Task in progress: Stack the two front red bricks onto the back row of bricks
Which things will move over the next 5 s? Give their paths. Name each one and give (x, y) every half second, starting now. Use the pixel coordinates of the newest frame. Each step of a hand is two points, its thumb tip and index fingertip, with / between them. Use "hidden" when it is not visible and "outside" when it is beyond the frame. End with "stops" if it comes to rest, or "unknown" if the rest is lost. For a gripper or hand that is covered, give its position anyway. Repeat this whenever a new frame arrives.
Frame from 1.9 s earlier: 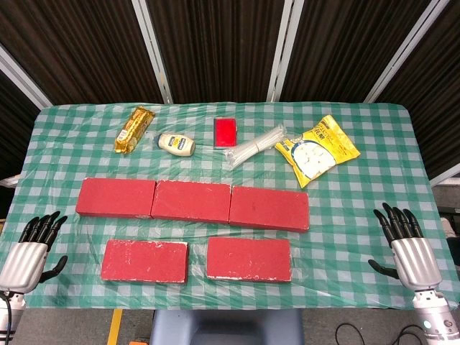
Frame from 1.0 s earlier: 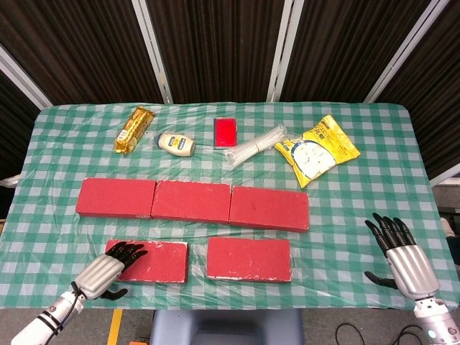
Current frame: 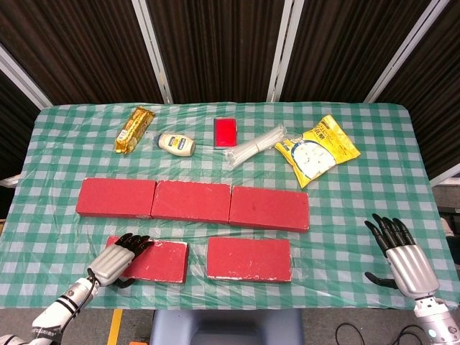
red brick: (145, 259) (143, 257) (143, 255) (150, 241) (158, 212) (161, 194) (163, 194) (162, 198) (160, 197) stops
left robot hand: (134, 279)/(154, 243) (132, 276)/(152, 237) (131, 275)/(151, 235) (136, 261)/(157, 221) (145, 231)/(164, 193) (149, 214)/(167, 176) (151, 213)/(169, 175) (151, 215)/(169, 178) (149, 215)/(167, 179) stops

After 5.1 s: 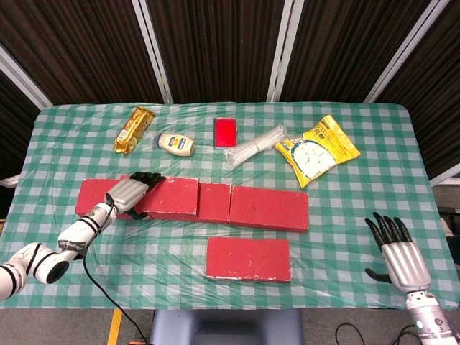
red brick: (249, 259) (249, 259) (249, 259) (249, 259) (249, 259) (249, 259) (249, 259) (249, 259) (249, 258) (247, 254) (245, 210)
left robot hand: (147, 214)/(165, 178) (144, 214)/(163, 178) (144, 215)/(162, 180) (146, 217)/(164, 181) (139, 219)/(156, 180) (88, 252)/(96, 211) (79, 259)/(85, 218) (79, 258)/(85, 217) (78, 257)/(83, 216) (76, 257)/(80, 216) (75, 254)/(79, 214)
right robot hand: (366, 269)/(366, 219) (367, 269)/(367, 218) (367, 269)/(368, 218) (367, 268)/(368, 218) (357, 272)/(355, 222) (312, 291)/(298, 241) (270, 293)/(256, 243) (256, 285)/(244, 237) (256, 281)/(246, 236) (256, 277)/(246, 230) (258, 236)/(249, 185)

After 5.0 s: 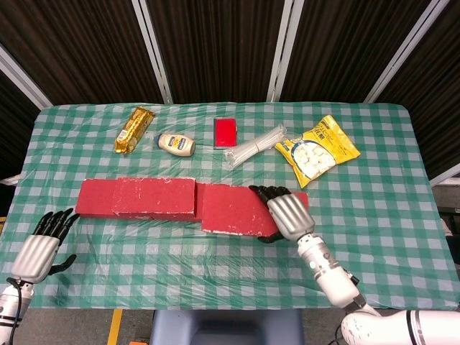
red brick: (245, 211) (249, 188) (248, 195) (244, 199) (240, 201) stops
right robot hand: (258, 238)/(249, 187) (259, 210)/(249, 165) (257, 216)/(248, 172) (253, 220)/(244, 177) (249, 222)/(240, 179) (246, 223)/(238, 178) (247, 223)/(239, 179) (250, 223)/(241, 179) (281, 219)/(271, 171) (308, 227)/(296, 185) (301, 235)/(289, 195)

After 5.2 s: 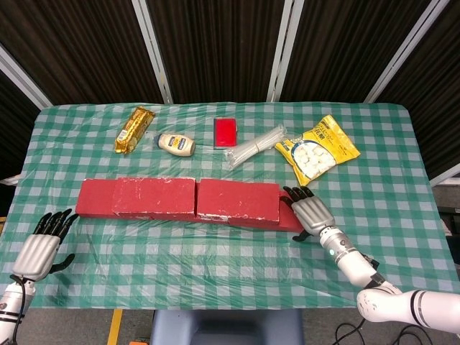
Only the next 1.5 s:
right robot hand: (293, 238)/(280, 198) (289, 240)/(275, 198) (319, 246)/(311, 199) (356, 254)/(358, 206)

